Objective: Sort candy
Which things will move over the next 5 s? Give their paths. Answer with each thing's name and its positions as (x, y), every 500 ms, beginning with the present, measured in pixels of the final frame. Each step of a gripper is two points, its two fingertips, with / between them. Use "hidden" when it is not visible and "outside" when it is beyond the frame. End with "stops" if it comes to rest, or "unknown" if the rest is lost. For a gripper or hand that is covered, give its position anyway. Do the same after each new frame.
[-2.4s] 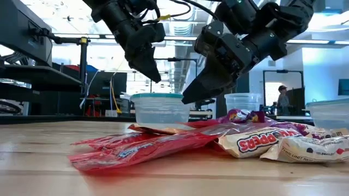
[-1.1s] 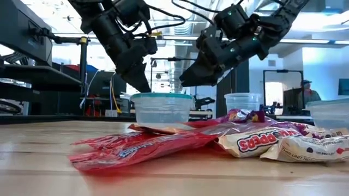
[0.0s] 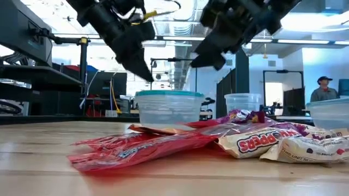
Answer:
round clear plastic container: (170, 111) (170, 111) (171, 110) (177, 109) (177, 110) (177, 111) (176, 111) (173, 111) (172, 111) (171, 111) (168, 110)
round teal-rimmed lid: (170, 94) (170, 94) (171, 94) (176, 92) (176, 92) (177, 95) (176, 95) (173, 94) (173, 94) (171, 94) (168, 92)
left gripper: (151, 82)/(154, 80) (170, 73)/(173, 69) (185, 89)/(186, 86) (194, 94)/(186, 95) (195, 93)/(187, 95) (198, 95)/(190, 96) (194, 93)/(187, 94) (184, 88)/(180, 89) (161, 90)/(158, 90) (161, 94)/(155, 95) (154, 92)/(152, 91)
right gripper: (191, 65)/(195, 52) (211, 88)/(219, 73) (210, 117)/(217, 104) (183, 116)/(183, 103) (188, 98)/(191, 85) (195, 102)/(198, 91) (198, 95)/(203, 84) (203, 71)/(213, 57) (193, 82)/(193, 74) (197, 91)/(191, 83) (194, 83)/(192, 74)

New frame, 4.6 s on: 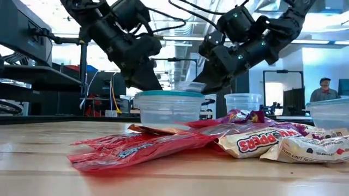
round clear plastic container: (170, 111) (167, 110) (170, 110) (176, 110) (176, 110) (179, 110) (183, 111) (180, 111) (178, 111) (176, 111) (169, 111)
round teal-rimmed lid: (170, 94) (167, 92) (170, 92) (176, 93) (176, 93) (179, 93) (182, 94) (180, 92) (178, 92) (176, 92) (176, 82)
cream Whoppers packet: (319, 133) (319, 133) (319, 133) (319, 133) (318, 133) (314, 132) (310, 131) stops
left gripper: (162, 95)/(156, 96) (152, 91)/(151, 89) (154, 81)/(157, 78) (165, 67)/(168, 63) (172, 75)/(175, 71) (181, 89)/(181, 87) (186, 92)/(181, 94) (185, 81)/(185, 79) (178, 78)/(182, 75) (174, 80)/(178, 77) (162, 53)/(166, 50)
right gripper: (198, 93)/(192, 83) (193, 80)/(192, 72) (197, 74)/(198, 66) (207, 71)/(208, 64) (213, 91)/(218, 79) (198, 102)/(205, 91) (195, 75)/(204, 61) (204, 66)/(207, 60) (213, 82)/(207, 73) (193, 89)/(193, 80) (183, 64)/(185, 58)

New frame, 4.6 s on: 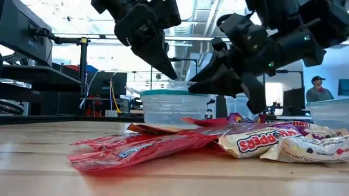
round clear plastic container: (175, 111) (167, 111) (161, 111) (160, 111) (156, 111) (157, 110) (159, 110) (161, 110) (165, 107) (173, 100) (160, 101)
round teal-rimmed lid: (175, 93) (176, 80) (178, 74) (182, 92) (171, 99) (165, 122) stops
left gripper: (174, 80)/(177, 77) (159, 46)/(163, 43) (146, 22)/(149, 18) (139, 30)/(142, 26) (137, 31)/(141, 27) (133, 34)/(137, 30) (124, 40)/(127, 37) (114, 46)/(117, 43) (106, 52)/(109, 49) (102, 53)/(105, 51) (102, 53)/(105, 51)
right gripper: (188, 90)/(189, 81) (181, 57)/(183, 52) (175, 38)/(178, 35) (173, 64)/(175, 61) (173, 74)/(176, 71) (179, 95)/(182, 95) (180, 100)/(185, 99) (181, 105)/(188, 104) (181, 107)/(190, 106) (177, 98)/(183, 99) (174, 92)/(176, 92)

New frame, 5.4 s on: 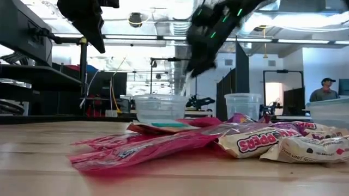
rectangular container with teal lid: (334, 115) (322, 115) (311, 114) (301, 113) (297, 113) (283, 113) (260, 114) (255, 114) (250, 113) (245, 112) (239, 111)
long red licorice packet: (153, 148) (153, 148) (153, 148) (149, 149) (144, 149) (143, 149) (123, 153) (118, 154) (113, 154) (106, 154) (100, 154)
long red licorice packet: (123, 141) (123, 141) (123, 141) (120, 141) (117, 142) (117, 142) (104, 143) (101, 143) (100, 143) (98, 143) (96, 143)
cream Whoppers packet: (262, 142) (261, 142) (261, 142) (258, 142) (254, 143) (254, 143) (258, 146) (258, 147) (266, 151) (276, 156) (286, 162)
cream Whoppers packet: (311, 150) (311, 150) (311, 150) (314, 152) (318, 156) (318, 156) (321, 158) (322, 158) hidden hidden hidden
cream Whoppers packet: (313, 131) (312, 131) (312, 132) (311, 132) (310, 132) (310, 132) (322, 134) (325, 135) hidden hidden hidden
purple candy packet: (246, 121) (246, 121) (246, 121) (243, 121) (238, 121) (240, 120) (243, 122) (244, 122) (247, 123) (252, 125) (256, 126)
flat orange candy packet: (159, 130) (159, 130) (159, 130) (156, 129) (151, 129) (151, 129) (144, 129) (143, 128) (142, 129) stops
small red candy packet: (200, 122) (200, 122) (200, 122) (197, 122) (191, 123) (191, 122) (184, 119) (182, 119) (177, 119) (172, 120) (170, 122)
left gripper: (102, 53)/(105, 51) (120, 64)/(123, 62) (138, 76)/(140, 73) (173, 70)/(176, 66) (223, 71)/(223, 68) (248, 100)/(242, 100) (242, 84)/(244, 80) (236, 84)/(241, 79) (244, 88)/(245, 84) (255, 90)/(250, 89) (263, 92)/(254, 93)
right gripper: (191, 77)/(185, 72) (227, 84)/(226, 82) (263, 92)/(266, 92) (281, 85)/(286, 85) (289, 79)/(293, 79) (296, 98)/(303, 99) (299, 75)/(304, 72) (313, 108)/(317, 104) (307, 121)/(311, 115) (295, 126)/(299, 118) (284, 127)/(289, 118)

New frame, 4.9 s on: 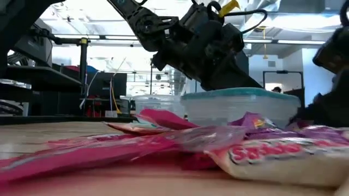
rectangular container with teal lid: (240, 112) (232, 108) (233, 112) (235, 113) (238, 113) (246, 113) (256, 115) (248, 115) (246, 115) (246, 115) (253, 115)
long red licorice packet: (101, 154) (96, 156) (95, 157) stops
cream Whoppers packet: (284, 161) (295, 166) stops
small red candy packet: (168, 120) (178, 126) (180, 128) (180, 127) (180, 126) (179, 128) (173, 130) stops
left gripper: (264, 93)/(255, 94) (258, 88)/(251, 90) (260, 96)/(252, 97) (251, 90)/(249, 88) (246, 84)/(247, 81) (264, 94)/(255, 95) (257, 89)/(251, 90) (257, 82)/(260, 79) (212, 67)/(215, 64) (189, 80)/(192, 76) (194, 94)/(197, 90)
right gripper: (286, 129)/(290, 120) (278, 120)/(282, 109) (265, 91)/(275, 79) (276, 105)/(285, 94) (291, 124)/(298, 115) (294, 116)/(303, 107) (299, 87)/(307, 78) (301, 66)/(306, 59) (299, 55)/(305, 46) (280, 73)/(287, 64) (270, 88)/(275, 82)

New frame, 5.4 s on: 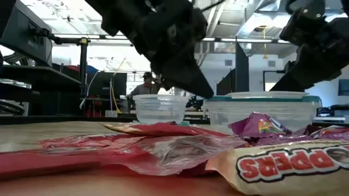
rectangular container with teal lid: (262, 115) (291, 114) (291, 114) (285, 114) (278, 114) (272, 113) (269, 111) (271, 114) stops
left gripper: (209, 99)/(213, 95) (209, 109)/(214, 102) (251, 44)/(255, 38) (251, 54)/(255, 49) (252, 65)/(256, 59) (250, 74)/(254, 69) (249, 77)/(253, 72) (254, 71)/(258, 65) (261, 69)/(265, 63) (269, 74)/(273, 70) (272, 79)/(275, 74)
right gripper: (268, 94)/(274, 90) (277, 94)/(284, 90) (327, 79)/(322, 61) (325, 91)/(324, 71) (323, 103)/(326, 81) (321, 104)/(327, 82) (320, 95)/(325, 75) outside outside (327, 124)/(335, 117) (324, 125)/(332, 119)

